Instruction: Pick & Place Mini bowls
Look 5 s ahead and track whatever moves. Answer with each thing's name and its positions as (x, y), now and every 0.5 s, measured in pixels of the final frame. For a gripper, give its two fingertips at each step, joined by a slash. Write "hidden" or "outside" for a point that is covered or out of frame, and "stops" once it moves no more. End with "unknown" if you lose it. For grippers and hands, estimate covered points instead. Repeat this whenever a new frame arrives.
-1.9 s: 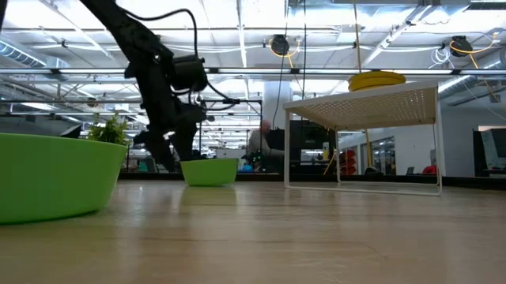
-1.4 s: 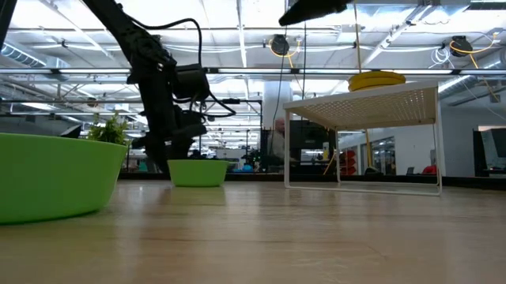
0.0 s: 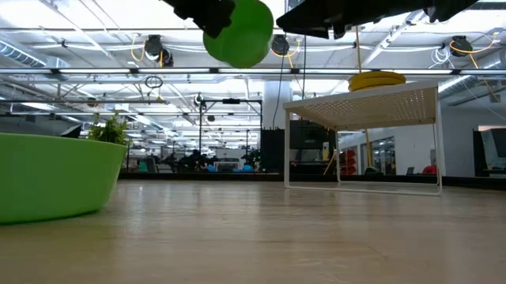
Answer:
green mini bowl: (238, 32) (242, 36) (244, 35) (270, 47) (307, 20) (330, 1) (341, 28) (359, 77) (362, 81) stops
robot's left gripper: (224, 22)/(224, 22) (227, 24)/(227, 24) (227, 22)/(227, 22) (239, 13)/(247, 14) (248, 2)/(257, 3) (247, 14)/(256, 14) (247, 17)/(255, 17) (247, 19)/(255, 19) (247, 19)/(255, 20) (247, 19)/(255, 20) (219, 35)/(226, 42)
robot's right gripper: (281, 19)/(287, 25) (272, 26)/(281, 35) (270, 45)/(279, 45) (287, 39)/(287, 39) outside outside (346, 37)/(346, 37) (360, 76)/(360, 76) (361, 76)/(362, 77) (343, 58)/(345, 59) (317, 7)/(315, 15)

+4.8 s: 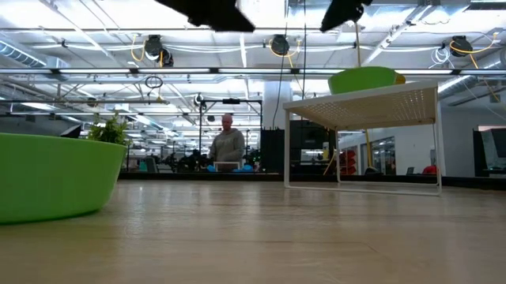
green mini bowl: (20, 177) (20, 177) (21, 177) (30, 177) (74, 175) (117, 170) (157, 151) (185, 128) (167, 80) (160, 26) (163, 24)
robot's left gripper: (242, 23)/(250, 26) (164, 71)/(163, 63) (87, 140)/(80, 133) (78, 166)/(67, 161) (116, 162)/(119, 163) (124, 165)/(127, 166) (154, 151)/(154, 151) (185, 112)/(185, 112) (156, 64)/(156, 64) (144, 15)/(144, 15) (149, 6)/(149, 6)
robot's right gripper: (324, 23)/(324, 29) outside outside outside outside outside outside outside outside outside outside

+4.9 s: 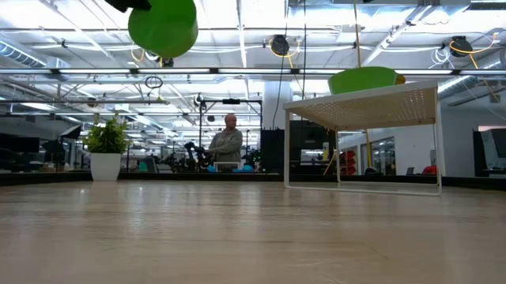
green mini bowl: (163, 21) (163, 37) (126, 45) (135, 61) (160, 39) (170, 65) (147, 84) (155, 71) (157, 70) (163, 62) (170, 56)
robot's left gripper: (148, 6)/(148, 6) (149, 17)/(149, 17) (109, 33)/(109, 33) (124, 60)/(124, 60) (162, 49)/(162, 49) (156, 59)/(156, 59) (133, 67)/(134, 67) (144, 52)/(144, 52) (145, 52)/(145, 52) (152, 44)/(152, 44) (156, 35)/(156, 35)
robot's right gripper: outside outside outside outside outside outside outside (267, 5)/(271, 11) (262, 16)/(267, 21) (241, 36)/(247, 39) (231, 42)/(244, 45)

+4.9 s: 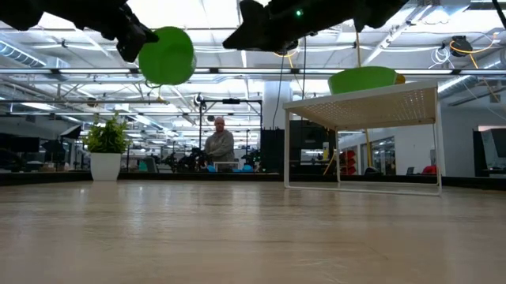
green mini bowl: (166, 56) (187, 57) (204, 47) (209, 38) (211, 36) (215, 37) (219, 38) (216, 40) stops
robot's left gripper: (155, 37)/(155, 37) (176, 32)/(176, 32) (193, 32)/(193, 32) (194, 12)/(194, 12) (193, 14)/(194, 14) (195, 12)/(196, 13) (200, 11)/(202, 13) (194, 12)/(203, 17) (187, 11)/(200, 22) (191, 11)/(203, 21) (202, 3)/(203, 5)
robot's right gripper: (232, 45)/(243, 47) (228, 34)/(244, 40) (229, 36)/(244, 42) (233, 46)/(248, 52) (234, 44)/(246, 49) (241, 47)/(243, 47) stops

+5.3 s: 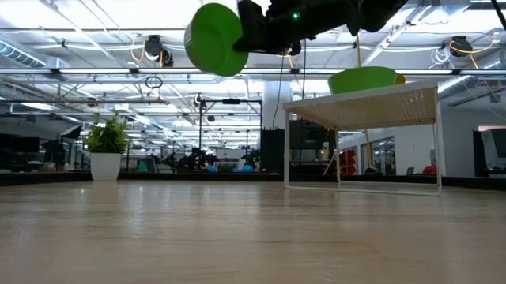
green mini bowl: (217, 39) (217, 40) (217, 40) (219, 36) (251, 24) (300, 9) (337, 12) (353, 41) (360, 56) (364, 68) (363, 70)
robot's left gripper: outside outside (127, 3)/outside (135, 18)/(125, 4) (135, 17)/(125, 4) (135, 17)/(125, 4) (137, 23)/(130, 11) stops
robot's right gripper: (240, 46)/(240, 46) (241, 47)/(241, 47) (241, 47)/(241, 47) (241, 48)/(241, 48) (259, 10)/(259, 10) (312, 14)/(312, 14) (349, 10)/(349, 10) (361, 46)/(361, 46) (362, 50)/(362, 50) (375, 64)/(375, 64) (370, 64)/(371, 65)

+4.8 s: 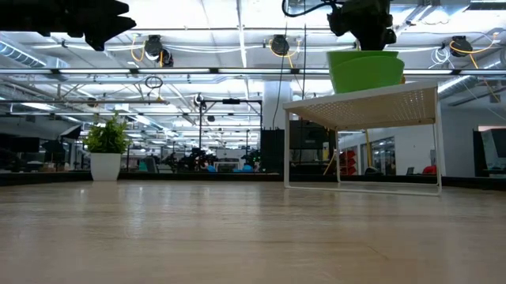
green mini bowl: (368, 77) (365, 79) (365, 79) (363, 80) (361, 80) (361, 80) (357, 81) (368, 80) stops
green mini bowl: (362, 68) (364, 74) (364, 74) (362, 75) (360, 75) (361, 76) (357, 77) (368, 77) stops
robot's right gripper: (373, 64)/(373, 64) (368, 62)/(372, 64) (354, 37)/(357, 42) (344, 59)/(344, 59) (350, 74)/(350, 74) (360, 84)/(360, 84) (368, 75)/(368, 75) (382, 91)/(382, 91) (373, 85)/(373, 85) (350, 53)/(350, 53) (316, 2)/(316, 2)

